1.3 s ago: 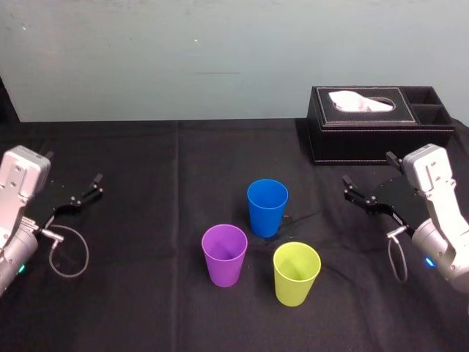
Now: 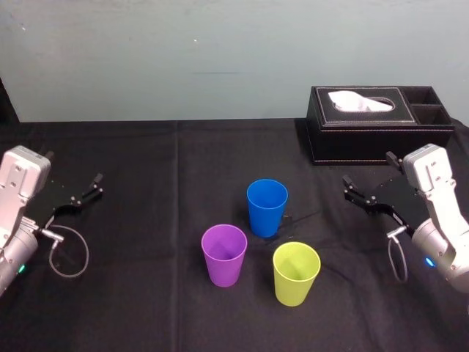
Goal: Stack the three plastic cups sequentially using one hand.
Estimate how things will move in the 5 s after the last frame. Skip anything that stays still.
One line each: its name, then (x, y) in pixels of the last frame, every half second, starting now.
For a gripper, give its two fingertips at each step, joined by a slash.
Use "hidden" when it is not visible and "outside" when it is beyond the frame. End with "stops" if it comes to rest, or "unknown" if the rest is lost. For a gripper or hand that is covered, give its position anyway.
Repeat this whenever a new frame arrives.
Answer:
robot's right gripper: (343, 174)/(384, 153) (341, 175)/(381, 152) (358, 193)/(396, 167) (355, 235)/(383, 200) (335, 281)/(357, 240) (317, 291)/(338, 251) (304, 295)/(324, 256) (288, 291)/(307, 252) (276, 283)/(296, 246) (278, 279)/(294, 249) (279, 277)/(294, 250)

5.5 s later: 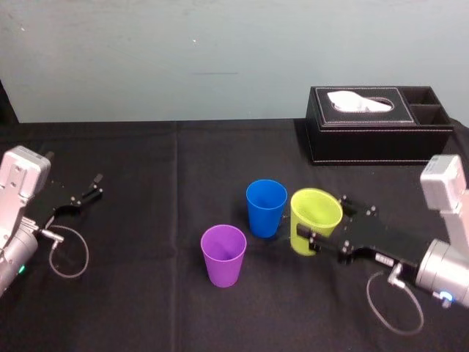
lime green plastic cup: (314, 220) (306, 169) (291, 170) (275, 170) (269, 172) (269, 174) (269, 175) (268, 196) (267, 202) stops
robot's right gripper: (295, 224)/(315, 200) (286, 171)/(309, 148) (262, 162)/(285, 140) (251, 170)/(274, 149) (250, 173)/(272, 152) (251, 175)/(273, 156) (250, 175)/(273, 155) (248, 179)/(278, 152) (250, 177)/(280, 150) (257, 194)/(284, 159) (260, 243)/(277, 200)

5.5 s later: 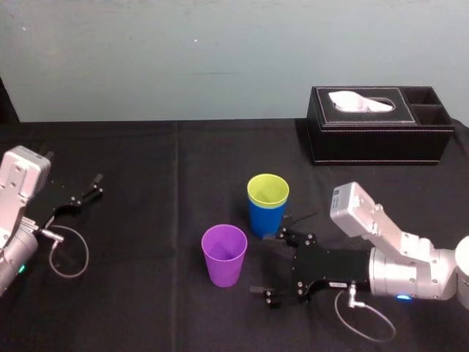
robot's right gripper: (248, 288)/(260, 241) (242, 287)/(255, 245) (237, 281)/(253, 243) (229, 281)/(246, 241) (222, 274)/(239, 235) (211, 276)/(228, 236) (209, 275)/(226, 236) (210, 275)/(227, 236) (210, 274)/(227, 234) (208, 272)/(226, 233) (204, 272)/(223, 232)

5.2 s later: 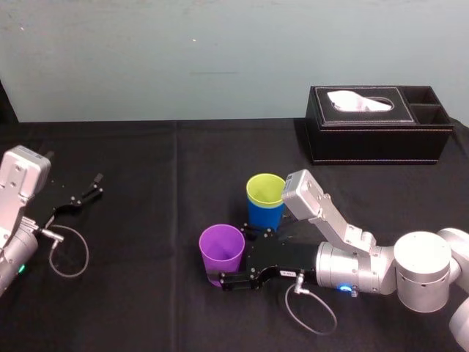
purple plastic cup: (221, 254) (221, 255) (222, 252) (228, 234) (244, 203) (260, 172) (267, 161) (268, 160) (273, 157) (272, 161) (271, 165)
robot's right gripper: (205, 270)/(222, 234) (206, 266)/(220, 237) (206, 266)/(220, 237) (214, 245)/(227, 216) (233, 206)/(249, 177) (249, 166)/(269, 144) (250, 167)/(269, 144) (250, 167)/(269, 145) (257, 161)/(277, 141) (256, 164)/(276, 144) (254, 170)/(273, 149)

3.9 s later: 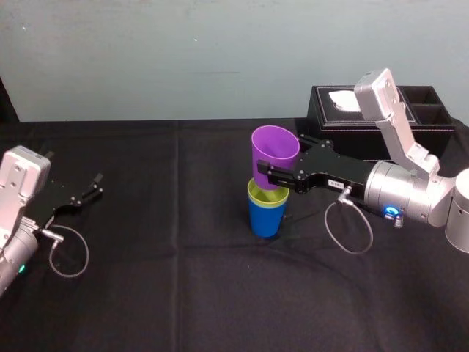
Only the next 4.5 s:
purple plastic cup: (273, 156) (272, 160) (271, 164) (270, 168) (269, 173) (268, 188) (267, 197) stops
robot's right gripper: (256, 161)/(276, 140) (256, 163)/(277, 143) (254, 168)/(274, 148) (253, 174)/(272, 153) (252, 175)/(272, 154) (250, 179)/(276, 151) (257, 169)/(285, 142) (305, 144)/(338, 123) (329, 154)/(361, 136) (328, 154)/(361, 136)

